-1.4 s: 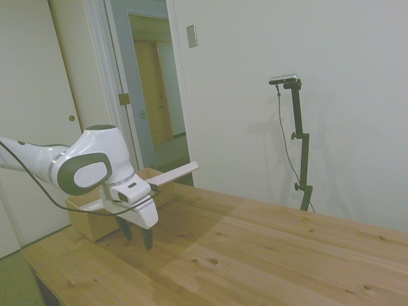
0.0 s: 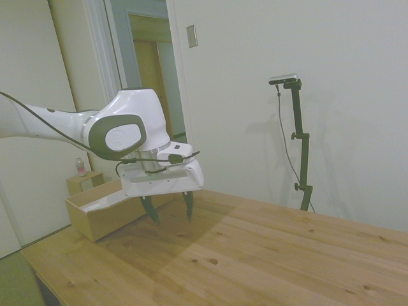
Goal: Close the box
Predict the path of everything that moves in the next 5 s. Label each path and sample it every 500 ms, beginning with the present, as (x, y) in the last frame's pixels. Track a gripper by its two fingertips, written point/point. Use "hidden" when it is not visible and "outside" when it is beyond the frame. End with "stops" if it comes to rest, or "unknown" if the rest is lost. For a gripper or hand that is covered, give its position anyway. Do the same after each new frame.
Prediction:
brown cardboard box with hinged lid: (126, 201) (126, 201) (126, 201) (126, 201) (126, 201) (126, 200) (125, 196) (123, 193) (122, 189) (121, 189) (119, 195)
gripper: (189, 220)/(160, 222) (186, 197)/(158, 208) (174, 187)/(150, 197) (172, 191)/(149, 201) (169, 195)/(146, 204) (157, 193)/(136, 204) (142, 177)/(121, 189) (128, 155)/(106, 166) (129, 143)/(108, 152) stops

